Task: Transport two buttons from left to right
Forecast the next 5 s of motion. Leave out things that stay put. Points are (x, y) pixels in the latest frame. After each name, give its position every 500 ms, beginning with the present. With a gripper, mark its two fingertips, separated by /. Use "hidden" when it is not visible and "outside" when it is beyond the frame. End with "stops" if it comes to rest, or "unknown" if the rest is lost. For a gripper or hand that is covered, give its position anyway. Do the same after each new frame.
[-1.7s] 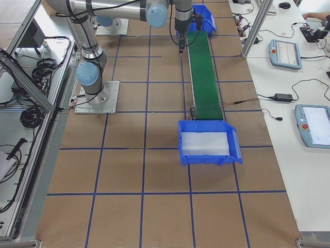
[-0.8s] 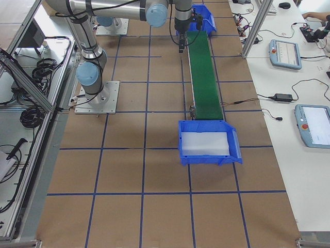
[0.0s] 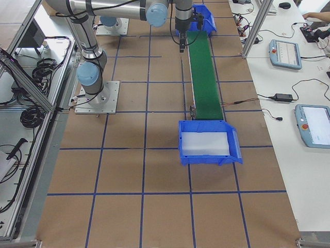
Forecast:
robot's left gripper: outside (200, 3)/(200, 9) (203, 9)/(204, 15) (203, 14)/(204, 19) (202, 16)/(203, 21) (202, 18)/(203, 23) (201, 18)/(203, 23) (201, 20)/(202, 23) (203, 16)/(204, 18) (200, 1)/(201, 3) (200, 9)/(201, 11)

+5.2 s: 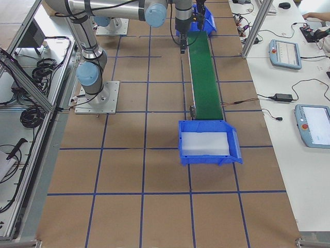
yellow push button: hidden hidden hidden (199, 38) (199, 39) (200, 41) (200, 42) (200, 43) (200, 44) (201, 46) (201, 47)
robot's left gripper: (200, 17)/(201, 19) (200, 30)/(201, 32) (200, 31)/(201, 34) (199, 27)/(202, 33) (201, 21)/(204, 28) (202, 11)/(205, 17) (202, 8)/(204, 14) (198, 5)/(199, 11) (194, 5)/(194, 11) (193, 8)/(193, 14) (193, 10)/(193, 16)

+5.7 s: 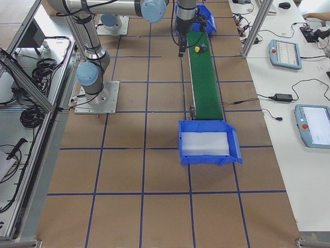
yellow push button: (201, 49) (201, 50) (201, 51) (201, 52) (201, 53) (202, 54) (202, 56) (202, 57) (202, 58) stops
robot's left gripper: (192, 12)/(193, 18) (192, 12)/(192, 18) (192, 13)/(192, 18) (193, 13)/(194, 16) (194, 5)/(195, 8) (196, 0)/(197, 3) (202, 15)/(204, 17) (200, 25)/(201, 28) (199, 26)/(201, 29) (200, 20)/(204, 25) (198, 6)/(200, 12)

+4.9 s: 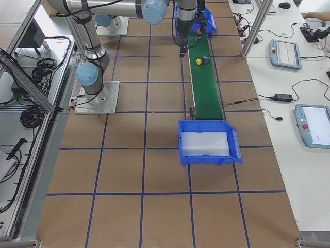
yellow push button: (203, 60) (203, 62) (203, 63) (203, 64) (203, 65) (204, 66) (204, 68) (204, 69) (204, 71) (205, 72) (205, 74)
red push button: (199, 35) (199, 36) (199, 37) (200, 38) (200, 39) (200, 39) (200, 41) (200, 42) (200, 43) (200, 45) hidden
robot's left gripper: (200, 10)/(202, 16) outside/(193, 3) outside outside outside stops
robot's right gripper: (181, 46)/(182, 57) (182, 46)/(183, 56) (182, 46)/(183, 57) (182, 47)/(183, 57) (182, 47)/(183, 57) (182, 47)/(183, 58) (182, 47)/(183, 58) (182, 47)/(183, 58) (184, 47)/(184, 58) (200, 53)/(202, 64) (214, 72)/(217, 84)

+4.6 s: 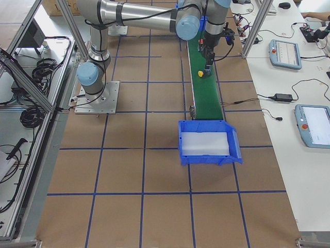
yellow push button: (205, 73) (205, 74) (205, 76) (206, 77) (206, 79) (206, 80) (206, 82) (206, 83) (207, 85) (207, 86) (207, 88)
robot's right gripper: (204, 57)/(206, 68) (216, 75)/(218, 87) (216, 79)/(218, 91) (215, 79)/(217, 91) (216, 78)/(218, 90) (216, 78)/(219, 90) (216, 78)/(219, 90) (217, 78)/(220, 90) (218, 78)/(221, 90) (216, 79)/(220, 90) (211, 80)/(215, 91)

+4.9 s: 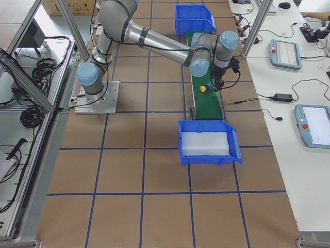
yellow push button: (207, 87) (208, 89) (208, 91) (208, 92) (213, 94) (214, 109) (210, 133) (207, 139) (205, 145) stops
robot's right gripper: (211, 79)/(216, 91) (207, 82)/(212, 94) (207, 82)/(212, 94) (208, 86)/(212, 94) (212, 91)/(214, 95) (220, 106)/(222, 111) (212, 134)/(213, 140) (207, 144)/(208, 149) (205, 144)/(207, 151) (205, 134)/(208, 148) (204, 109)/(210, 123)

